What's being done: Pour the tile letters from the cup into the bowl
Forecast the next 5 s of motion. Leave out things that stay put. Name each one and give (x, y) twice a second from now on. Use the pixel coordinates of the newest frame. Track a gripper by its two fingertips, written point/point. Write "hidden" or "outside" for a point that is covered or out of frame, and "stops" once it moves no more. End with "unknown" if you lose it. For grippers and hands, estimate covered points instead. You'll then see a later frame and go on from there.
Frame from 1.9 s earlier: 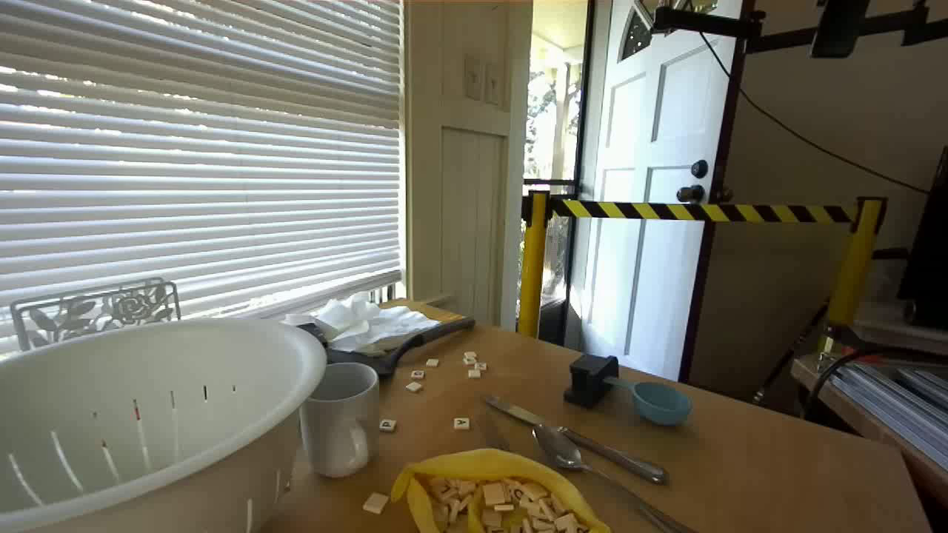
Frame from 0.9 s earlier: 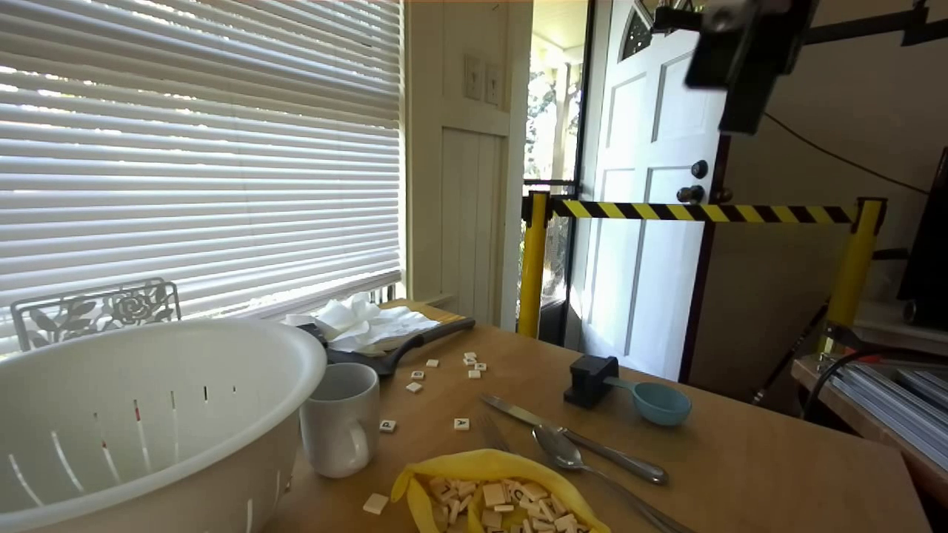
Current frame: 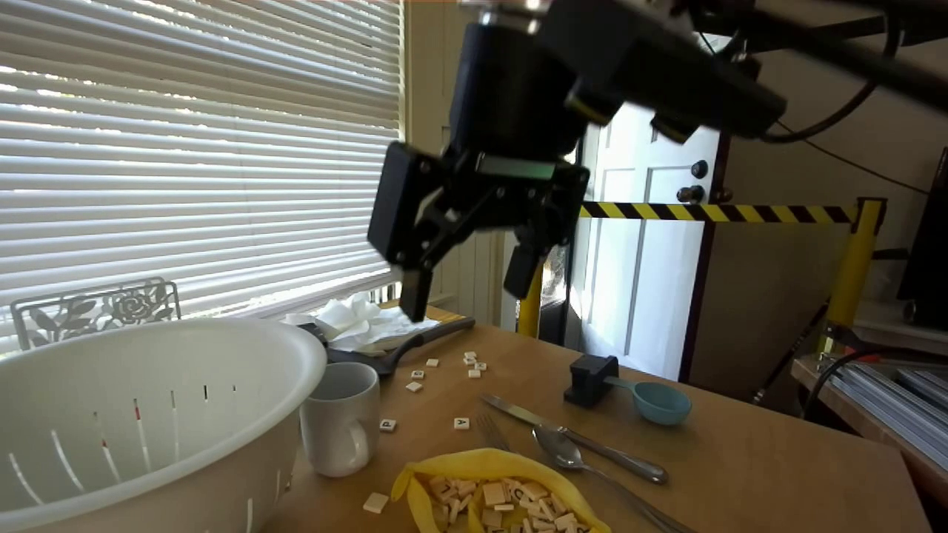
white mug: (341, 419) (341, 419) (341, 419) (341, 419) (341, 419) (341, 419) (340, 420) (341, 420) (345, 420) (350, 421) (384, 378)
white plastic colander: (136, 432) (136, 432) (136, 432) (125, 431) stops
gripper: (507, 295)/(411, 312) (461, 358)/(363, 387) (471, 390)/(371, 410) (433, 446)/(332, 454) (419, 439)/(323, 444) (417, 438)/(323, 442) (400, 452)/(334, 455) (365, 454)/(346, 454) (366, 450)/(345, 451) (373, 453)/(359, 455) (422, 384)/(409, 386)

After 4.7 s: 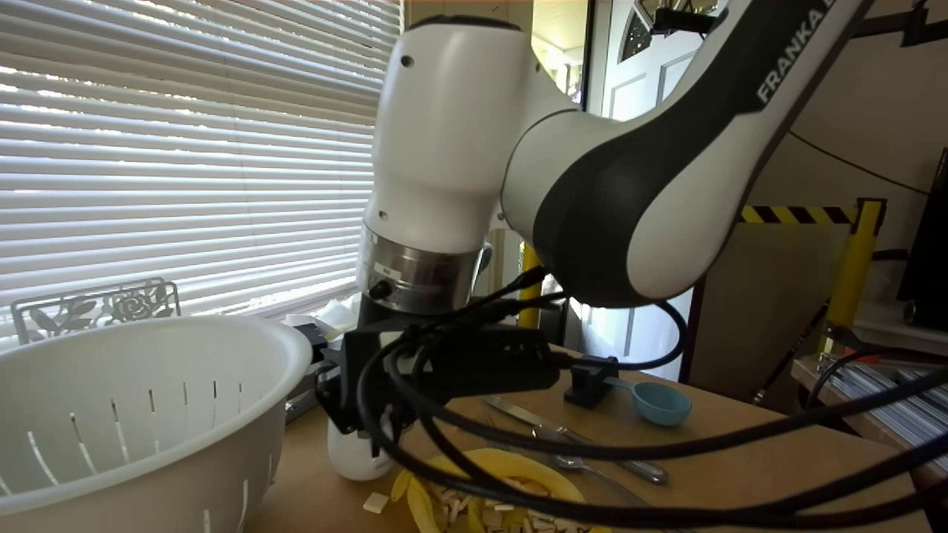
white mug: (361, 422) (396, 356) (431, 290) (397, 220) (328, 201) (279, 239) (267, 269) (281, 196) (271, 219) (281, 222) (268, 209)
gripper: (386, 446)/(372, 448) (440, 345)/(427, 347) (472, 270)/(460, 274) (430, 186)/(418, 192) (357, 151)/(346, 162) (314, 164)/(306, 178) (309, 159)/(301, 173) (297, 95)/(291, 107) (276, 128)/(272, 141) (292, 124)/(291, 138) (281, 114)/(280, 128)

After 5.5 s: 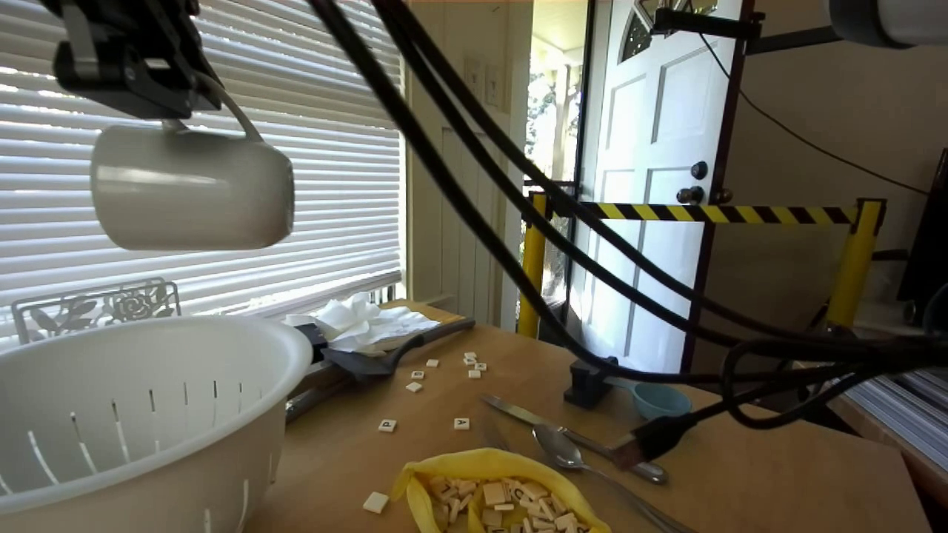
white mug: (193, 185) (136, 138) (107, 125) (101, 118) (107, 110) (105, 89) (128, 88) (150, 92) (140, 92) (129, 92) (119, 67)
gripper: (204, 81)/(203, 96) (170, 35)/(164, 50) outside/(136, 20) outside/(109, 24) outside/(128, 7) outside outside outside outside outside outside

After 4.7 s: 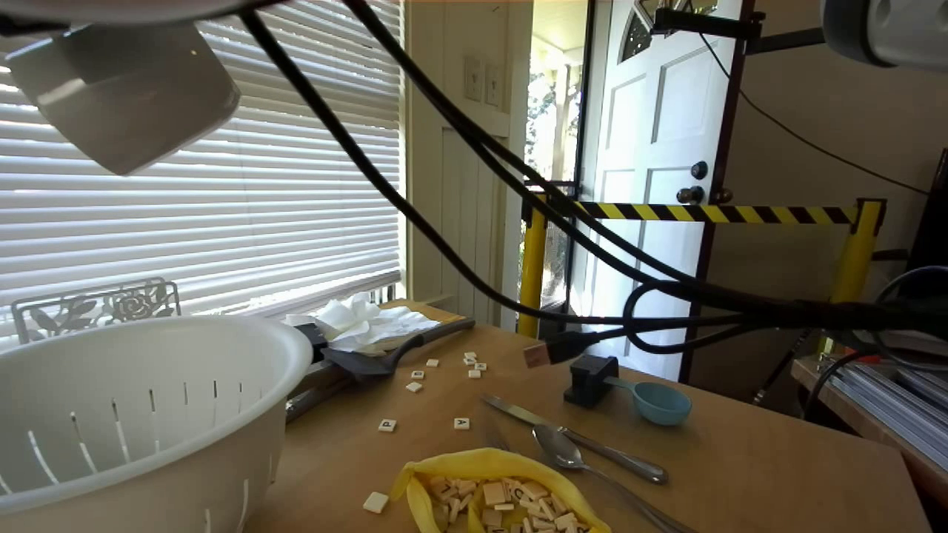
white mug: (124, 89) (119, 53) (163, 86) (182, 138) (244, 126) (280, 173) (292, 199) (305, 243) (298, 274) (282, 292) (278, 325)
gripper: outside outside outside (121, 42)/(128, 56) (228, 41)/(229, 53) (279, 84)/(278, 95) (299, 111)/(295, 120) (349, 190)/(343, 196) (350, 221)/(343, 227) (336, 260)/(328, 264) (336, 288)/(329, 290)

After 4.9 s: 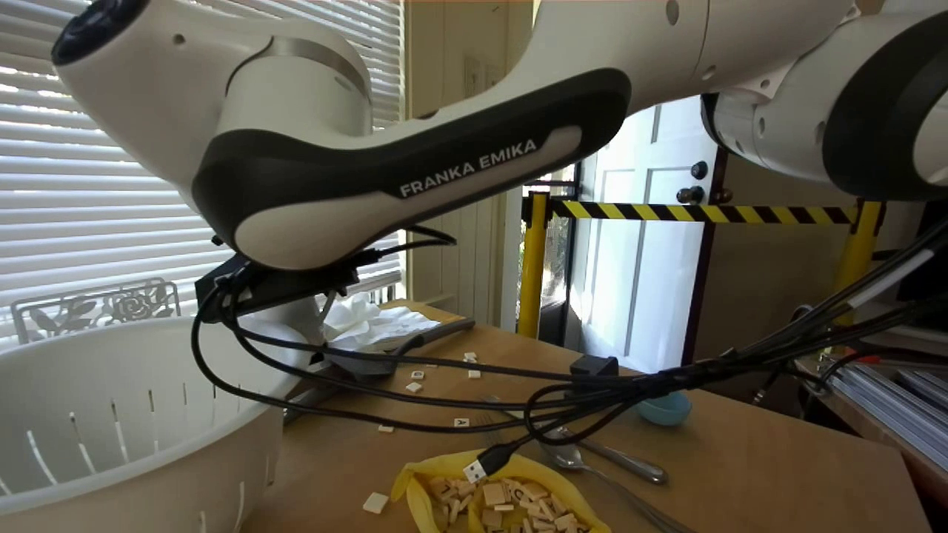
white mug: (279, 323) (271, 336) (273, 341) (285, 338) (299, 334) (342, 323) (386, 311) (440, 297) (514, 283) (507, 308) (508, 316)
gripper: (341, 288)/(333, 290) (335, 287)/(327, 288) (394, 282)/(388, 282) (436, 282)/(429, 282) (442, 286)/(436, 285) (437, 313)/(432, 311) (423, 316)/(419, 313) (461, 308)/(459, 305) (533, 283)/(530, 280) (533, 303)/(528, 301) (536, 312)/(532, 310)

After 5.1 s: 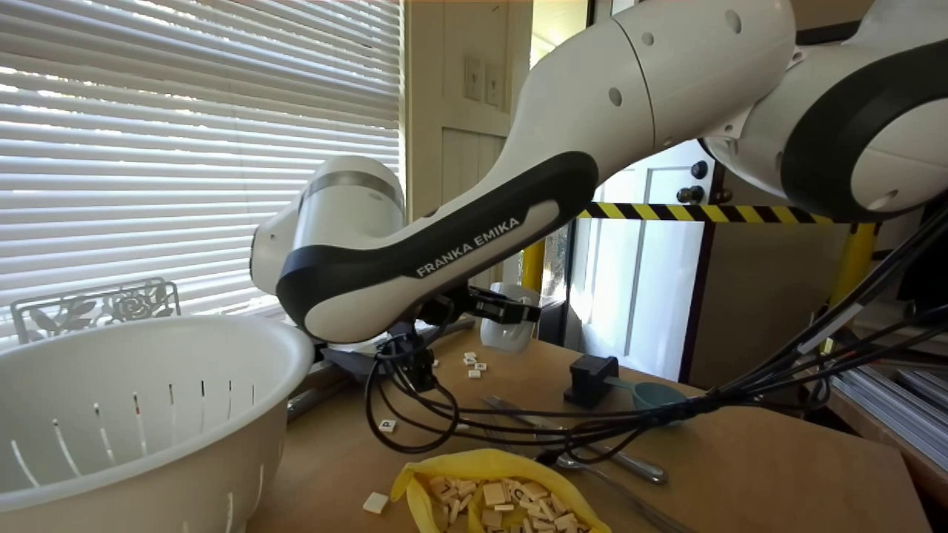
white mug: (508, 318) (518, 326) (517, 333) (515, 334) (512, 335) (504, 335) (496, 335) (495, 335) (499, 335) stops
white plastic colander: (124, 429) (124, 429) (124, 429) (123, 429) (121, 429) (115, 432) (108, 435) (104, 437) stops
gripper: (537, 313)/(533, 311) (546, 323)/(542, 321) (547, 331)/(543, 328) (546, 333)/(542, 331) (544, 330)/(540, 329) (546, 334)/(528, 329) (539, 341)/(503, 338) (529, 345)/(490, 347) (515, 350)/(476, 349) (504, 354)/(464, 350) (481, 344)/(440, 334)

